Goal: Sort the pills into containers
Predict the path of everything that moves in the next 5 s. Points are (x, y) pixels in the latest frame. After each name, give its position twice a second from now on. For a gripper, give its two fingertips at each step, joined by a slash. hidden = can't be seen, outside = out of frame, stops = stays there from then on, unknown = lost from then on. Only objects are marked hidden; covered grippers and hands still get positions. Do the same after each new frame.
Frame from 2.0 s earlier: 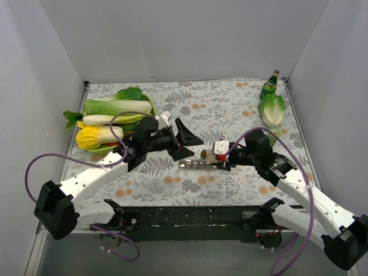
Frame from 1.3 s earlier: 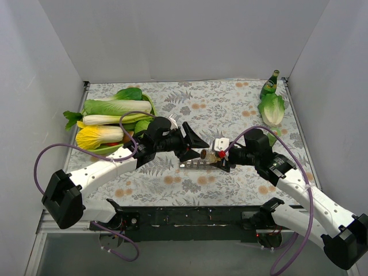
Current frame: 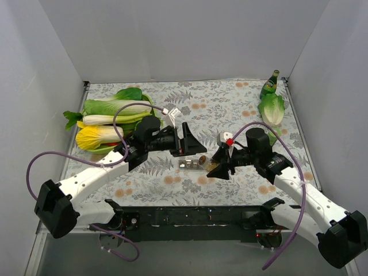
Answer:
clear pill bottle with yellow pills: (209, 164) (209, 161) (209, 157) (209, 154) (210, 151) (210, 152) (210, 156) (209, 165) (208, 168) (208, 160) (208, 151)
robot's left gripper: (196, 153)/(207, 150) (195, 155)/(197, 170) (197, 155)/(208, 151) (195, 155)/(206, 141) (200, 156)/(210, 144) (202, 155)/(209, 147) (204, 155)/(209, 151) (204, 165)/(209, 163) (202, 169)/(209, 170) (185, 149)/(194, 146) (193, 146)/(203, 134)
robot's right gripper: (206, 174)/(207, 163) (205, 181)/(203, 172) (204, 175)/(204, 165) (207, 162)/(210, 150) (209, 159)/(212, 147) (209, 159)/(212, 147) (209, 163)/(211, 151) (208, 175)/(210, 164) (204, 176)/(204, 169) (205, 168)/(206, 158) (208, 158)/(210, 145)

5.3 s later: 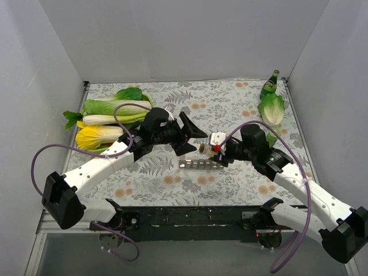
clear pill bottle with yellow pills: (209, 150) (209, 150) (209, 150) (210, 149) (211, 148) (210, 147) (209, 148) (209, 150) (208, 157) (207, 161) (207, 154)
robot's left gripper: (197, 148)/(207, 135) (198, 151)/(208, 140) (199, 153)/(207, 145) (200, 154)/(208, 147) (197, 161)/(205, 154) (188, 154)/(196, 147) (198, 148)/(209, 140) (204, 148)/(209, 145) (203, 155)/(206, 155) (199, 153)/(204, 160) (184, 143)/(192, 139)
robot's right gripper: (209, 158)/(211, 145) (208, 158)/(211, 145) (209, 158)/(212, 146) (209, 159)/(212, 148) (208, 156)/(212, 146) (208, 156)/(211, 145) (207, 156)/(210, 145) (207, 158)/(210, 146) (204, 167)/(206, 157) (203, 171)/(202, 165) (204, 161)/(206, 149)

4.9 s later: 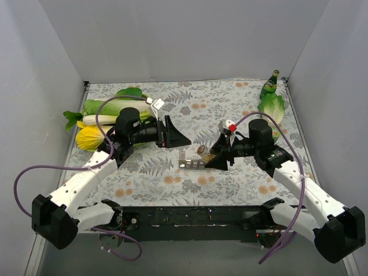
clear pill bottle with yellow pills: (207, 155) (207, 152) (207, 152) (206, 158) (205, 164) (205, 157) (205, 153) (205, 154) (206, 157) (206, 161) (206, 162)
robot's left gripper: (183, 141)/(191, 142) (193, 148)/(203, 137) (199, 151)/(205, 145) (201, 153)/(206, 150) (201, 161)/(204, 167) (186, 138)/(193, 137) (194, 151)/(201, 144) (199, 154)/(203, 150) (199, 158)/(201, 160) (194, 145)/(200, 157) (202, 153)/(211, 157)
robot's right gripper: (204, 164)/(205, 154) (207, 159)/(208, 146) (207, 158)/(209, 145) (206, 164)/(208, 153) (204, 175)/(203, 169) (204, 168)/(204, 158) (203, 162)/(204, 150) (205, 162)/(206, 149) (202, 168)/(203, 158) stops

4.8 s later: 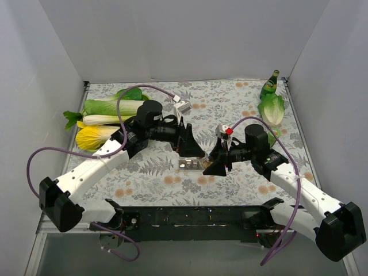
clear pill bottle with yellow pills: (206, 162) (206, 162) (206, 162) (203, 164) (188, 163) (166, 162) (149, 162) (142, 162) stops
robot's left gripper: (198, 146)/(205, 154) (203, 159)/(211, 161) (205, 161)/(212, 163) (202, 163)/(209, 164) (183, 159)/(191, 158) (142, 159)/(152, 156) (136, 162)/(146, 158) (132, 162)/(151, 154) (154, 135)/(169, 132) (172, 139)/(177, 137) (179, 149)/(182, 147)
robot's right gripper: (203, 171)/(202, 162) (203, 170)/(203, 160) (203, 171)/(203, 161) (203, 173)/(203, 159) (204, 173)/(205, 156) (210, 167)/(213, 150) (216, 167)/(219, 147) (219, 177)/(215, 156) (215, 175)/(212, 158) (212, 171)/(210, 156) (211, 169)/(210, 159)

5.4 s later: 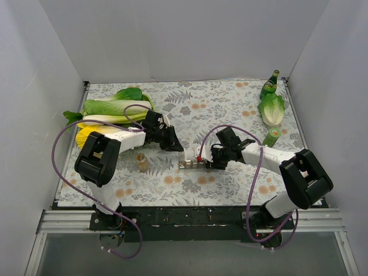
robot's left gripper: (182, 150)/(184, 150) (184, 160)/(185, 160) (182, 162)/(182, 162) (185, 148)/(185, 148) (180, 161)/(180, 161) (181, 154)/(181, 153) (181, 160)/(182, 160) (180, 159)/(180, 159) (177, 139)/(180, 138) (175, 145)/(179, 144) (166, 135)/(180, 132)
robot's right gripper: (211, 168)/(210, 159) (210, 166)/(210, 158) (210, 165)/(210, 157) (210, 165)/(210, 157) (210, 165)/(210, 156) (210, 165)/(210, 156) (210, 165)/(210, 156) (210, 164)/(210, 155) (209, 166)/(209, 155) (209, 171)/(210, 156) (212, 161)/(215, 144)

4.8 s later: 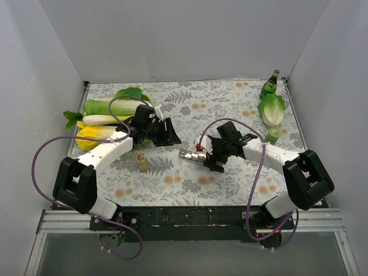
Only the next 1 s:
robot's left gripper: (173, 144)/(180, 142) (144, 113)/(162, 112) (125, 117)/(145, 115)
robot's right gripper: (210, 169)/(212, 152) (224, 128)/(235, 111) (248, 103)/(271, 91)

